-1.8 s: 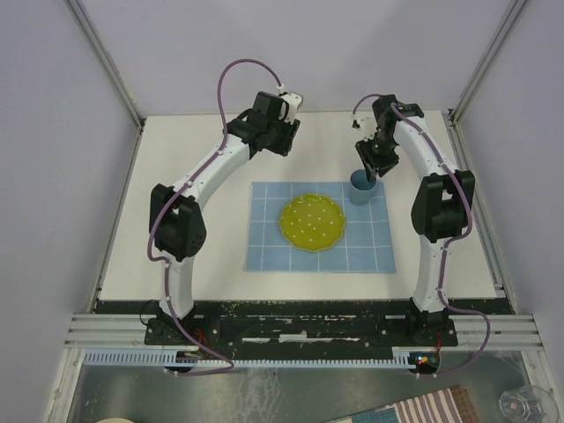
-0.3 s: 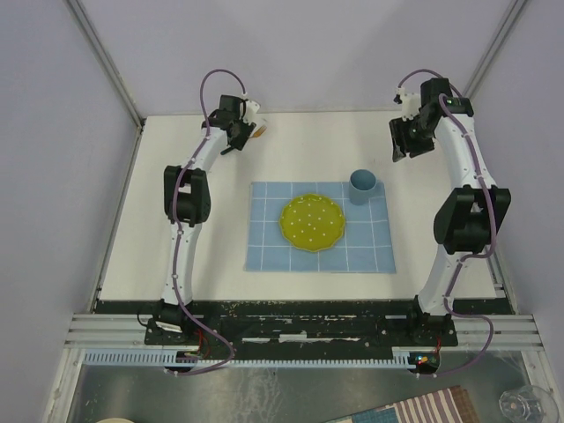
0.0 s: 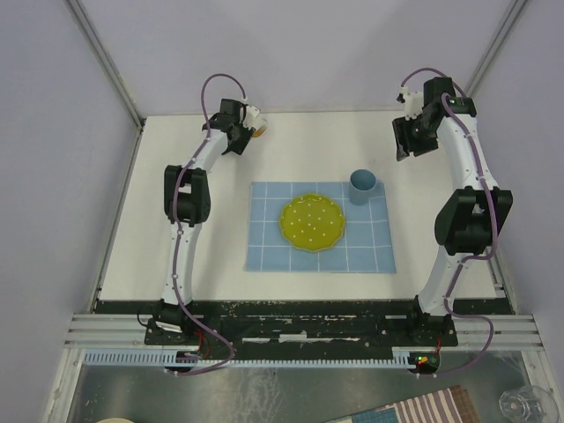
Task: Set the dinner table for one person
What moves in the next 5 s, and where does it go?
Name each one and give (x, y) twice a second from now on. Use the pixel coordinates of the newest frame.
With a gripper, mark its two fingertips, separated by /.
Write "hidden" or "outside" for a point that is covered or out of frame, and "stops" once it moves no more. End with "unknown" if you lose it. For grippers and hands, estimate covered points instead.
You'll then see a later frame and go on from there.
gold fork with dark handle: (244, 140) (244, 140) (244, 140) (244, 141) (242, 142) (243, 150) (251, 161) (263, 174) (268, 181) (265, 198) (263, 221)
robot's left gripper: (229, 143)/(240, 150) (228, 143)/(239, 149) (229, 147)/(239, 151) (230, 153)/(239, 156) (234, 157)/(235, 157) (235, 161)/(237, 161) (235, 164)/(237, 164) (242, 180)/(244, 181) (262, 198)/(264, 198) (265, 223)/(267, 223) (260, 238)/(262, 238)
robot's right gripper: (398, 159)/(414, 155) (399, 160)/(414, 156) (400, 162)/(416, 158) (400, 163)/(416, 158) (401, 165)/(416, 161) (401, 165)/(416, 161) (402, 171)/(417, 167) (403, 173)/(418, 168) stops

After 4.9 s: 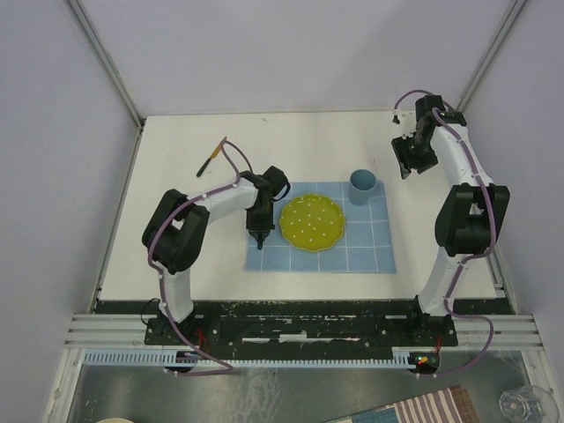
gold knife with dark handle: (211, 157) (211, 157) (211, 157) (211, 157) (211, 157) (211, 157) (210, 156) (208, 155) (209, 155) (215, 152) (224, 150)
robot's left gripper: (260, 238)/(262, 238) (263, 234)/(265, 234) (265, 236)/(266, 236) (260, 235)/(268, 235) (242, 171)/(253, 170) (203, 158)/(211, 158) (197, 166)/(204, 167) (192, 166)/(199, 167) (196, 166)/(202, 167) (200, 174)/(208, 176) (206, 181)/(206, 181)

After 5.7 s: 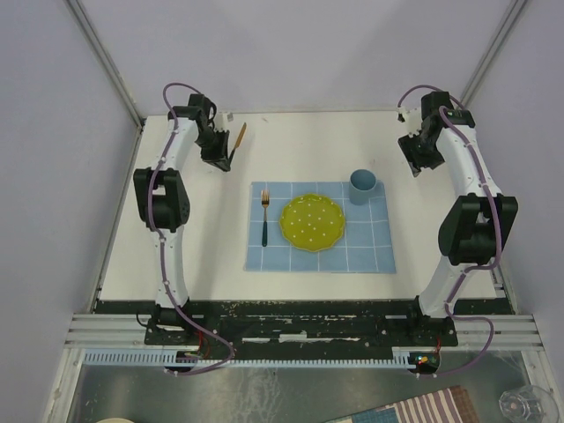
gold knife with dark handle: (236, 145) (279, 129) (286, 130) (290, 139) (307, 137) (342, 170) (380, 225) (382, 229) stops
robot's left gripper: (229, 169)/(229, 169) (263, 157)/(263, 157) (283, 134)/(283, 134) (278, 170)/(278, 170) (286, 162)/(286, 162) (317, 205)/(317, 205) (349, 247)/(349, 247) (355, 246)/(355, 246) (357, 248)/(357, 248) (358, 246)/(364, 254) (364, 181)/(377, 199)
robot's right gripper: (416, 175)/(432, 168) (419, 173)/(434, 167) (402, 150)/(417, 145) (399, 147)/(414, 143) (417, 162)/(433, 158) (454, 166)/(473, 165) (458, 167)/(480, 167) (467, 170)/(490, 170) (466, 169)/(489, 170) (461, 174)/(486, 174) (446, 188)/(472, 185)

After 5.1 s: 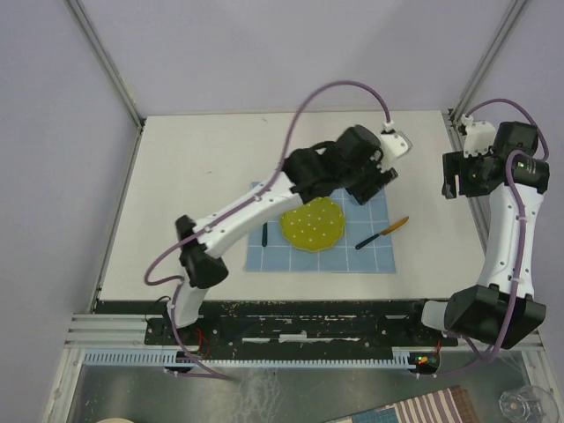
robot's left gripper: (359, 170)/(373, 189) (245, 153)/(262, 164) (213, 159)/(228, 165) (211, 161)/(227, 167) (211, 160)/(226, 166) (211, 160)/(226, 166) (212, 161)/(227, 167) stops
robot's right gripper: (444, 191)/(471, 187) (412, 239)/(425, 236) (384, 243)/(395, 244) (397, 234)/(412, 237) (400, 224)/(415, 229) (399, 217)/(412, 222) (399, 218)/(410, 224) (399, 216)/(410, 221) (401, 219)/(406, 221) (403, 219)/(403, 219) (400, 210)/(407, 214)

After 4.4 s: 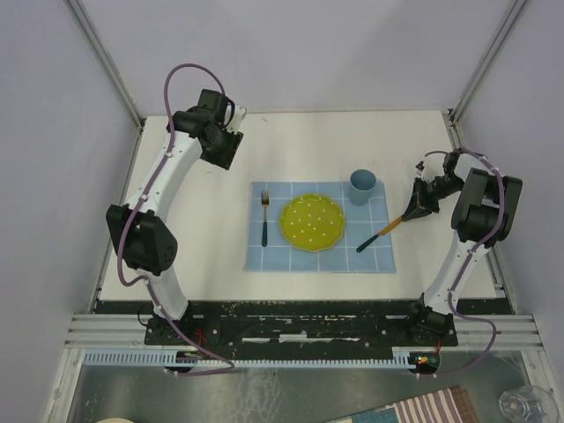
gold knife with dark handle: (382, 233) (382, 232) (382, 232) (382, 232) (382, 232) (385, 236) (384, 240) (383, 244) (377, 241) (372, 239) (370, 239)
robot's left gripper: (214, 162)/(228, 168) (215, 163)/(228, 168) (216, 164)/(229, 169) (216, 166)/(229, 171) (216, 167)/(229, 172) (216, 167)/(228, 172) (215, 170)/(227, 175) stops
robot's right gripper: (403, 219)/(403, 219) (402, 213)/(405, 214) (398, 213)/(407, 218) (395, 213)/(402, 218) (395, 210)/(399, 214) (397, 213)/(397, 213) (401, 205)/(401, 205) (388, 212)/(388, 212) (376, 211)/(376, 211) (368, 211)/(368, 211) (366, 210)/(367, 211)

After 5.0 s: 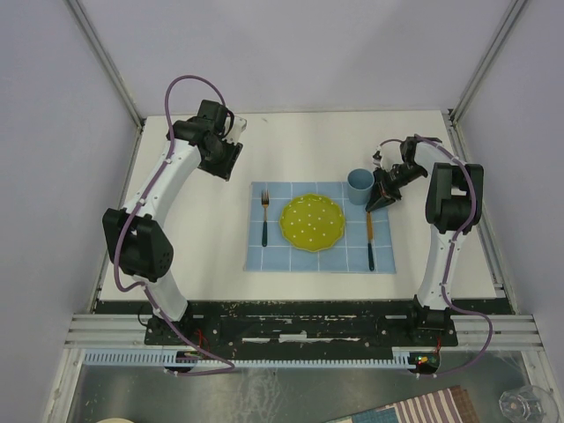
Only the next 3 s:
robot's left gripper: (216, 173)/(228, 178) (217, 174)/(228, 179) (218, 174)/(229, 179) (218, 173)/(229, 177) (227, 170)/(241, 176) (228, 169)/(245, 179) (226, 186)/(244, 197)
robot's right gripper: (366, 210)/(367, 210) (367, 210)/(371, 212) (381, 210)/(386, 211) (396, 201)/(403, 202) (421, 179)/(438, 176) (405, 185)/(430, 174) (405, 185)/(431, 173)

